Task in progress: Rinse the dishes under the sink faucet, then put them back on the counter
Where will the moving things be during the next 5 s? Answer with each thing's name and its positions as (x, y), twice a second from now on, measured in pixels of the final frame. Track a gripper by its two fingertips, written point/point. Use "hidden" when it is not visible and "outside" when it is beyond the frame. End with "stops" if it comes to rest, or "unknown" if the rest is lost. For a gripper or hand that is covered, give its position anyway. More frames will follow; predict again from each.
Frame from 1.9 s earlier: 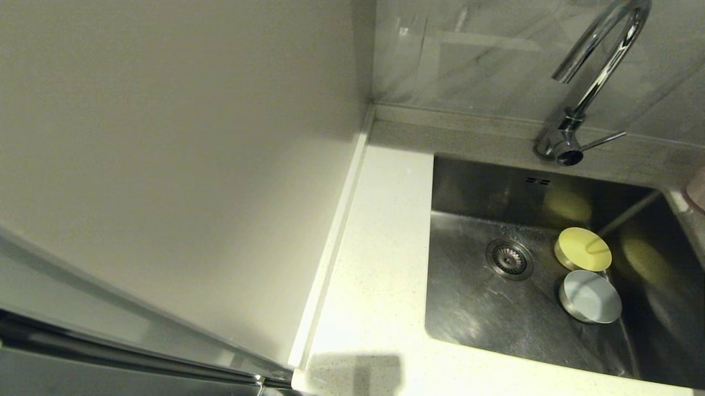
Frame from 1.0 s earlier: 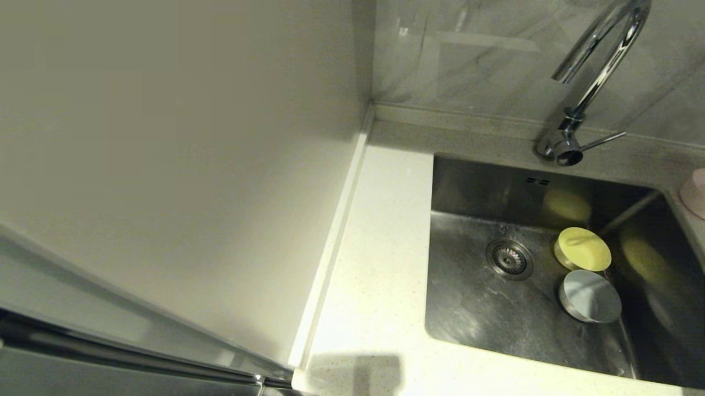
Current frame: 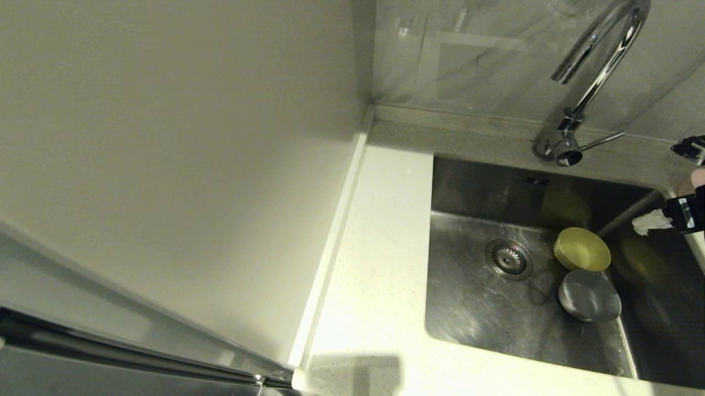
yellow bowl: (583, 251) (583, 251) (583, 251) (583, 251) (583, 251) (582, 250) (582, 249) (582, 245) (581, 239) (588, 237) (629, 243)
pale blue-white bowl: (589, 297) (589, 297) (589, 297) (589, 297) (589, 297) (588, 298) (578, 287) (580, 305) (580, 313) stops
robot's right gripper: (634, 228)/(687, 218) (594, 238)/(634, 218) (571, 257)/(607, 235) (554, 236)/(590, 213) (557, 253)/(592, 231) (563, 276)/(596, 254) (551, 268)/(584, 249) (547, 266)/(578, 248) (559, 257)/(566, 253) (566, 251)/(567, 251) (597, 254)/(598, 254)

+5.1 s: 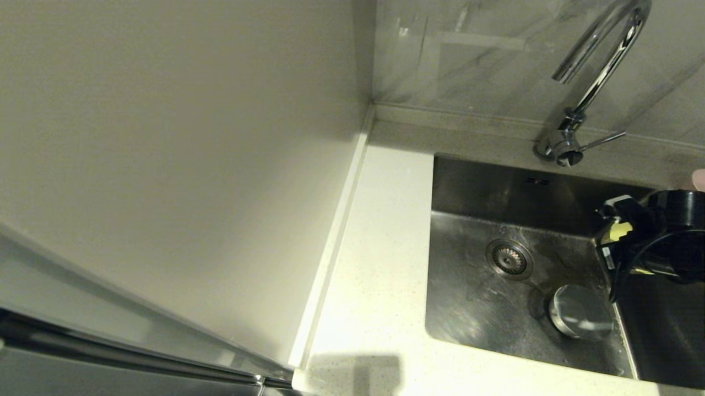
yellow bowl: (634, 244) (636, 235) (638, 226) (638, 221) (639, 219) (628, 226) (614, 243) hidden hidden hidden hidden
robot's right gripper: (604, 254)/(606, 253) (622, 289)/(623, 289) (615, 253)/(616, 254) (641, 157)/(641, 160) (623, 197)/(623, 199) (637, 163)/(636, 165) (612, 229)/(612, 229) outside outside outside outside

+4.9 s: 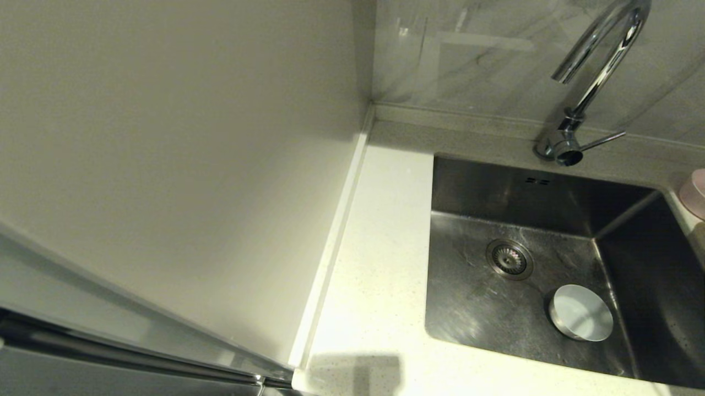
robot's right gripper: outside outside outside outside (629, 272)/(660, 235) (573, 272)/(604, 238) (579, 296)/(609, 261) (543, 304)/(590, 287) (524, 286)/(577, 290) (552, 297)/(604, 299) (546, 304)/(598, 304)

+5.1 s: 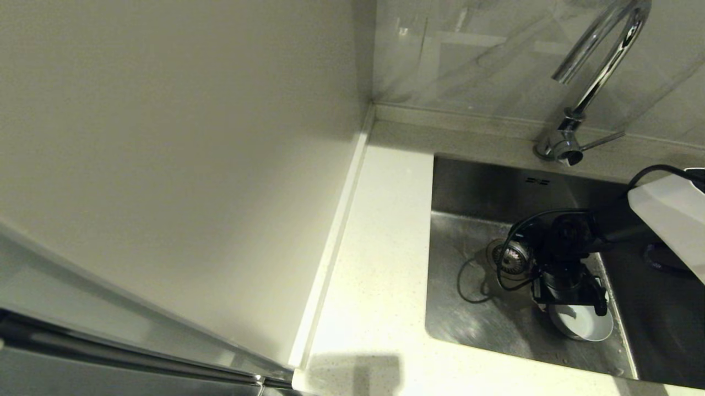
robot's right gripper: (545, 305)/(596, 305) (533, 302)/(581, 302) (531, 303)/(578, 303) (536, 305)/(583, 305) (537, 306)/(584, 305) (537, 306)/(585, 306) (535, 305)/(583, 305) (528, 296)/(575, 300) (535, 294)/(582, 299) (540, 297)/(578, 301) (559, 301)/(561, 301)

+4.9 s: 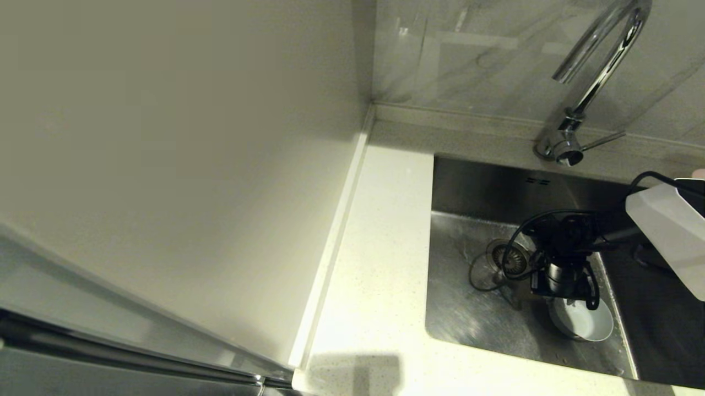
pale blue-white bowl: (580, 314) (592, 309) (585, 295) (618, 283) (647, 267) (635, 284) (624, 301) (566, 260) (550, 152) (545, 138) (562, 95)
robot's right gripper: (552, 300)/(567, 301) (560, 301)/(562, 301) (553, 287)/(554, 287) (576, 267)/(577, 267) (606, 249)/(608, 250) (646, 273)/(649, 273) (624, 294)/(626, 294) (536, 226)/(538, 228) (541, 74)/(541, 77) (530, 134)/(530, 136) (561, 42)/(561, 44)

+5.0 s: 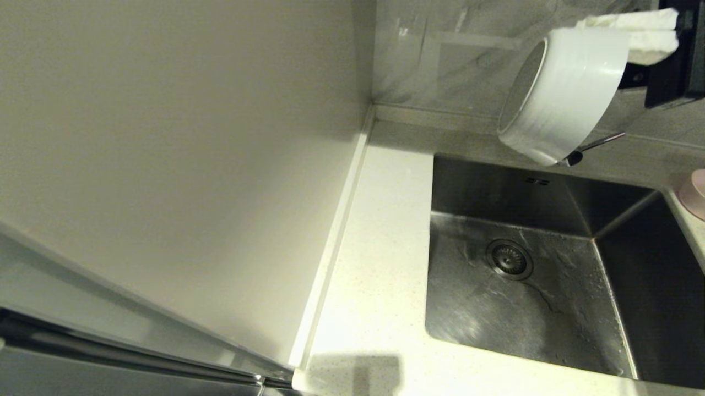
pale blue-white bowl: (562, 95) (625, 71) (688, 48) (681, 107) (674, 127) (688, 111) (686, 115) (667, 99) (648, 76) hidden hidden
robot's right gripper: (561, 42)/(561, 44) (668, 11)/(666, 14) outside outside (696, 75)/(695, 77) outside (692, 77)/(692, 79) (696, 43)/(694, 46) (654, 80)/(654, 80) outside outside

